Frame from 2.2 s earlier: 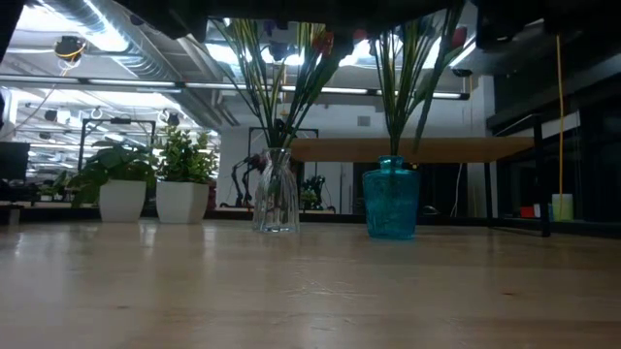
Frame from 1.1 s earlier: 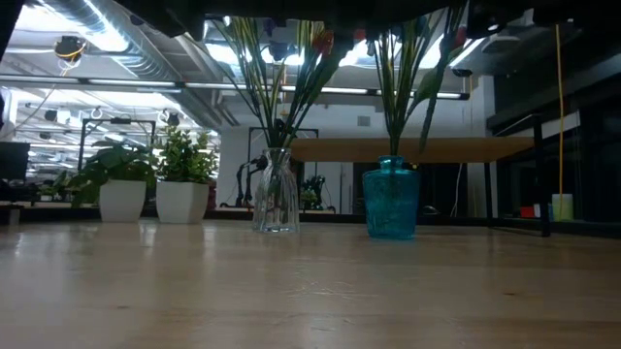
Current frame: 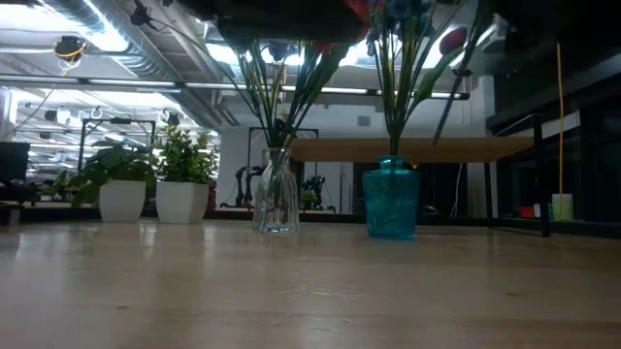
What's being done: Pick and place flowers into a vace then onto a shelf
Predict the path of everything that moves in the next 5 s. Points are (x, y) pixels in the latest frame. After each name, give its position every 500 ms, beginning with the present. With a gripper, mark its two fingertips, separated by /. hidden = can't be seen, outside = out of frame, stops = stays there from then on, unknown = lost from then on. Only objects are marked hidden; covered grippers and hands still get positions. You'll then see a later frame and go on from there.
orange flower with long green stem: (473, 44) (448, 46) (432, 58) (427, 71) (429, 83) (434, 93) (436, 97) stops
robot's left gripper: (361, 32)/(361, 32) (322, 59)/(322, 59) (315, 59)/(315, 58) stops
robot's right gripper: outside (459, 0)/(459, 1) (430, 23)/(429, 24) (423, 40)/(423, 41) (415, 63)/(414, 64) (405, 93)/(405, 94) (410, 106)/(406, 110) (431, 109)/(423, 115) (462, 127)/(448, 133) (458, 125)/(443, 133) (442, 126)/(431, 135)

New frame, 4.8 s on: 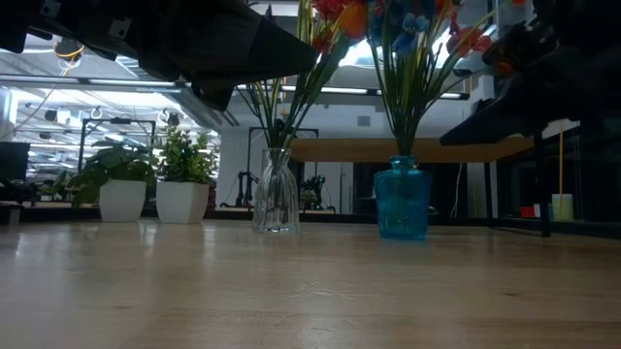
orange flower with long green stem: (440, 101) (436, 101) (431, 101) (422, 103) (422, 104) (427, 104) (428, 103) (450, 83) (485, 50) (500, 17) (482, 8)
blue glass vase: (403, 200) (403, 200) (402, 200) (398, 199) (400, 199) (403, 199) (403, 198) (422, 179) (454, 149) (473, 107) (469, 57)
robot's right gripper: (456, 129)/(442, 137) (418, 146)/(415, 152) (401, 156)/(402, 161) (377, 157)/(380, 161) (382, 165)/(383, 165) (388, 162)/(388, 163) (390, 167)/(390, 167) (412, 159)/(410, 161) (444, 120)/(442, 125) (462, 74)/(459, 82) (459, 24)/(461, 31)

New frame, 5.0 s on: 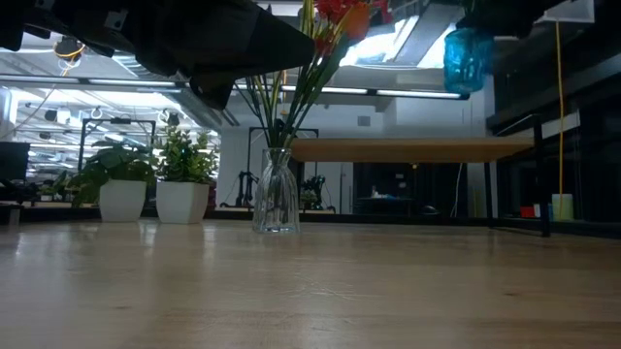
orange flower with long green stem: (482, 8) (482, 12) (474, 26) (474, 43) (474, 44) stops
blue glass vase: (469, 57) (466, 73) (455, 98) (455, 116) stops
robot's right gripper: (459, 24)/(461, 31) (454, 42)/(457, 47) (441, 69)/(446, 73) (442, 95)/(448, 98) (441, 97)/(447, 100) (446, 91)/(455, 97) (451, 87)/(459, 93) (476, 64)/(483, 72) (509, 51)/(512, 62) (525, 20)/(524, 21) (500, 14)/(500, 14)

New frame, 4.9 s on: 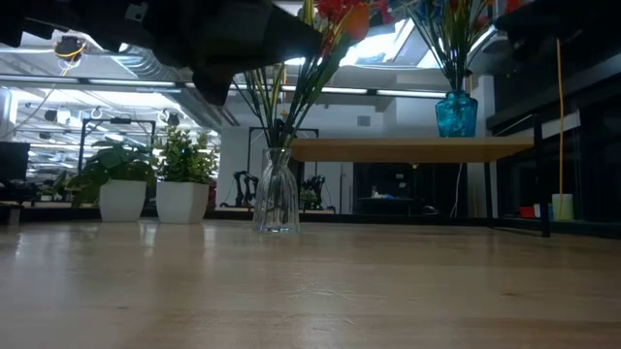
clear ribbed glass vase: (277, 192) (277, 192) (277, 192) (277, 192) (277, 192) (277, 192) (277, 192) (277, 192) (277, 192) (279, 166) (281, 134)
robot's left gripper: (320, 50)/(320, 50) (321, 51)/(321, 50) (259, 33)/(259, 33) (222, 103)/(222, 103) (224, 109)/(231, 105) (220, 135)/(240, 132) (240, 154)/(262, 156) (256, 158)/(282, 157) (268, 163)/(292, 162) (275, 164)/(292, 165) (291, 145)/(301, 145)
robot's right gripper: (499, 22)/(498, 22) (492, 30)/(492, 30) (483, 47)/(483, 47) (470, 47)/(470, 47) (454, 72)/(454, 72) (438, 88)/(438, 88) (426, 99)/(426, 99) stops

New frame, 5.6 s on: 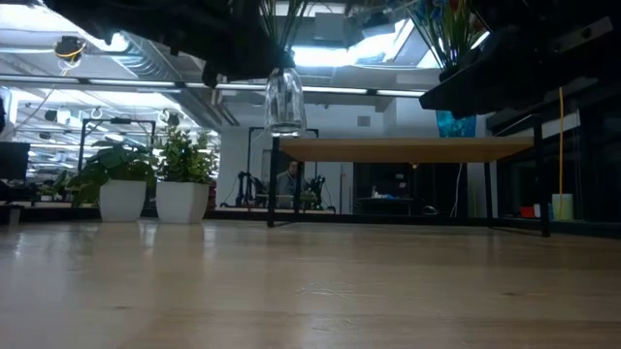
clear ribbed glass vase: (284, 95) (309, 85) (324, 96) (327, 109) (328, 118) stops
robot's left gripper: (286, 71)/(293, 65) (304, 63)/(312, 58) (321, 75)/(330, 72) (329, 99)/(337, 96) (328, 101)/(337, 99) (325, 102)/(340, 98) (318, 90)/(332, 87) (296, 87)/(308, 86) (266, 75)/(270, 72) (208, 75)/(208, 75) (188, 84)/(188, 84)
robot's right gripper: (425, 100)/(425, 100) (415, 104)/(415, 104) (415, 104)/(415, 104) (416, 108)/(416, 108) (417, 110)/(417, 110) (417, 110)/(417, 110) (418, 112)/(417, 112) (419, 115)/(418, 115) (420, 82)/(420, 82) (445, 39)/(445, 39) (460, 31)/(459, 31)

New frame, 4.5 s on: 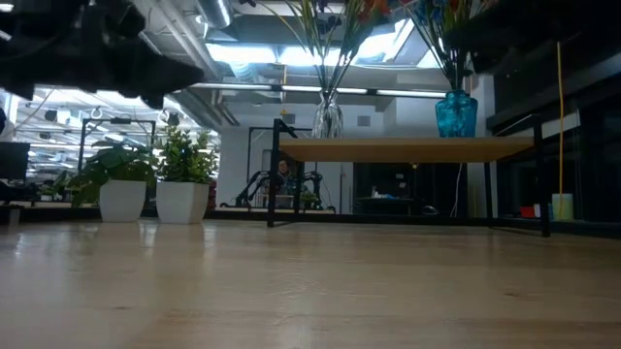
robot's left gripper: (208, 75)/(208, 75) (188, 84)/(188, 84) (176, 82)/(176, 82) (168, 82)/(168, 82) (171, 87)/(171, 87) stops
robot's right gripper: (445, 39)/(445, 39) (460, 31)/(459, 31) (484, 37)/(484, 37) (517, 26)/(517, 26) (525, 52)/(525, 52) (522, 55)/(519, 56) (522, 55)/(520, 56) (522, 55)/(520, 57) (523, 62)/(520, 63) stops

